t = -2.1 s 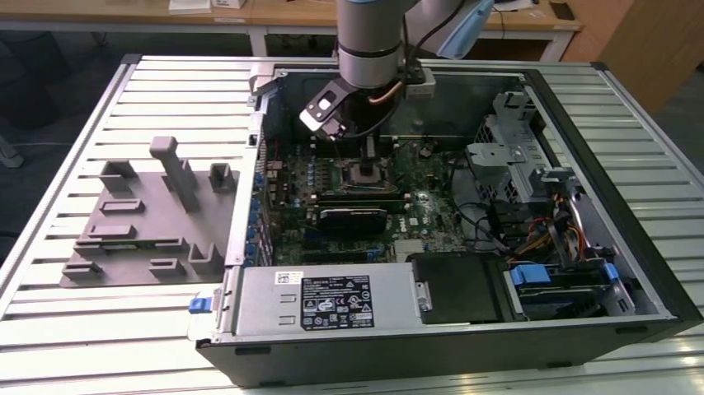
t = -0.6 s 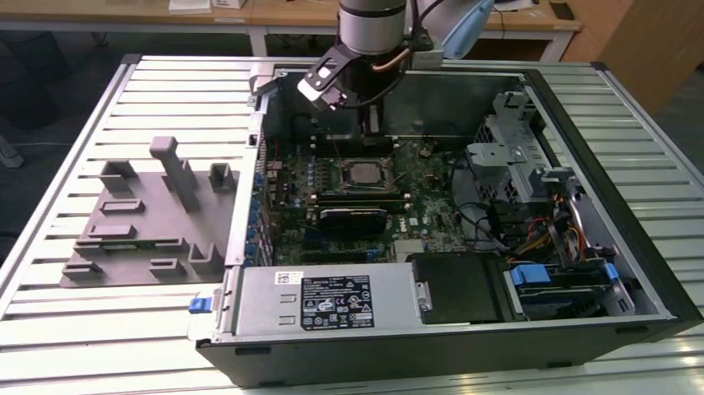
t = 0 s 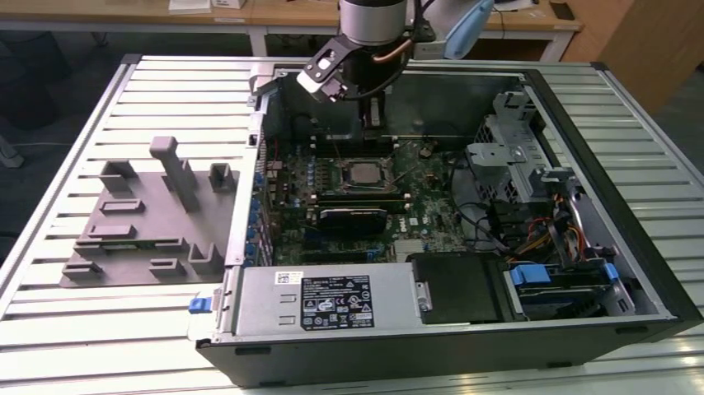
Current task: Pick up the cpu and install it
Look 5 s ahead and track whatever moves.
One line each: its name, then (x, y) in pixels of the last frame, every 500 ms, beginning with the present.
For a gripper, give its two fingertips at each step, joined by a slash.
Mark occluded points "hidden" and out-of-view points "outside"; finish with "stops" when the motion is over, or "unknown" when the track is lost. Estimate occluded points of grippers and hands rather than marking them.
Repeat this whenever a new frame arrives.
gripper: (370, 147)/(370, 147) (370, 147)/(370, 147) (370, 147)/(370, 147) (370, 146)/(370, 146) (370, 143)/(370, 142) (370, 142)/(370, 142) (373, 142)/(373, 142) (382, 142)/(382, 142) (393, 142)/(393, 142) (402, 142)/(402, 142) (410, 142)/(410, 142)

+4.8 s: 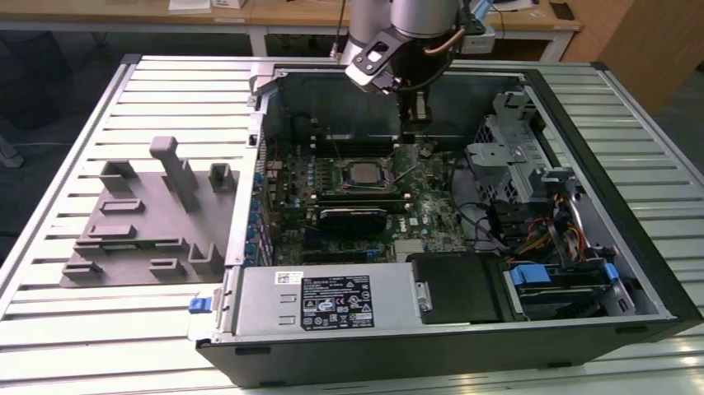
gripper: (407, 142)/(407, 142) (414, 142)/(414, 142) (420, 142)/(420, 142) (424, 144)/(423, 144) (425, 147)/(425, 147) (425, 151)/(425, 150) (425, 154)/(425, 153) (425, 155)/(425, 154) (424, 155)/(424, 154) (417, 155)/(417, 154) (409, 154)/(409, 154)

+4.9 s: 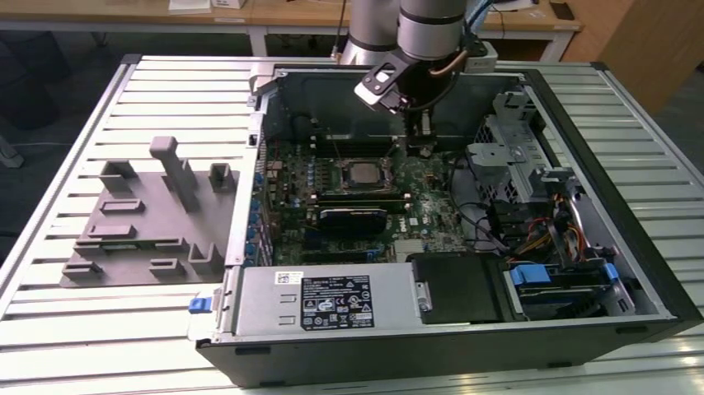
thin metal CPU socket lever: (397, 171) (393, 168) (390, 166) (390, 166) (389, 166) (388, 166) (388, 166) (387, 165) (385, 165) stops
gripper: (411, 154)/(411, 154) (402, 154)/(402, 154) (400, 154)/(399, 154) (399, 154)/(399, 154) (397, 155)/(397, 155) (397, 155)/(397, 155) (395, 155)/(395, 155) (395, 155)/(395, 155) (393, 156)/(393, 155) (390, 158)/(390, 157) (383, 159)/(383, 159)

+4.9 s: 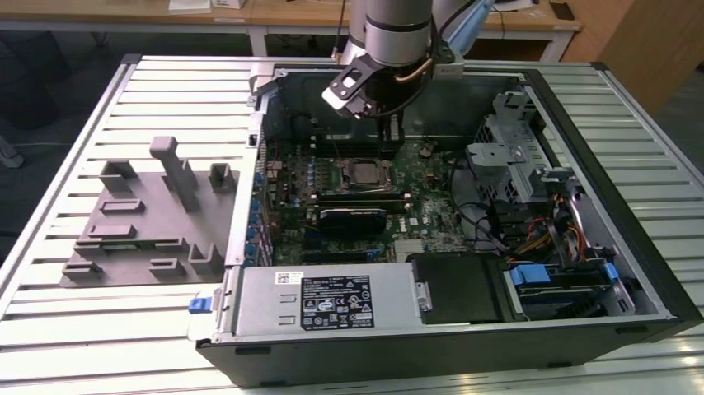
gripper: (384, 159)/(384, 158) (378, 160)/(378, 160) (373, 162)/(373, 161) stops

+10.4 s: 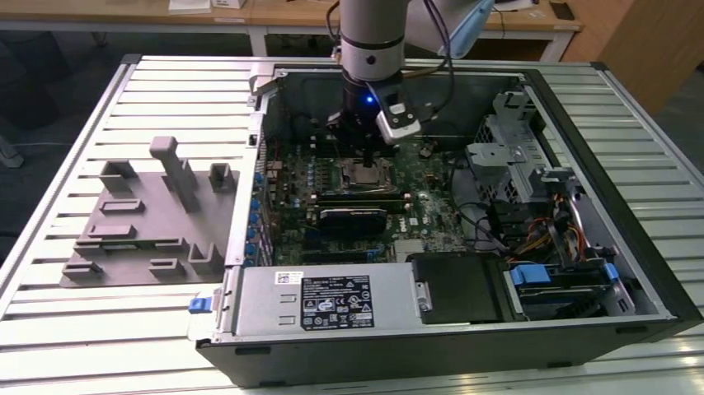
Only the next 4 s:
gripper: (368, 164)/(368, 164) (368, 165)/(367, 165) (365, 167)/(365, 167) (359, 168)/(359, 168) (355, 169)/(355, 169) (351, 171)/(351, 171) stops

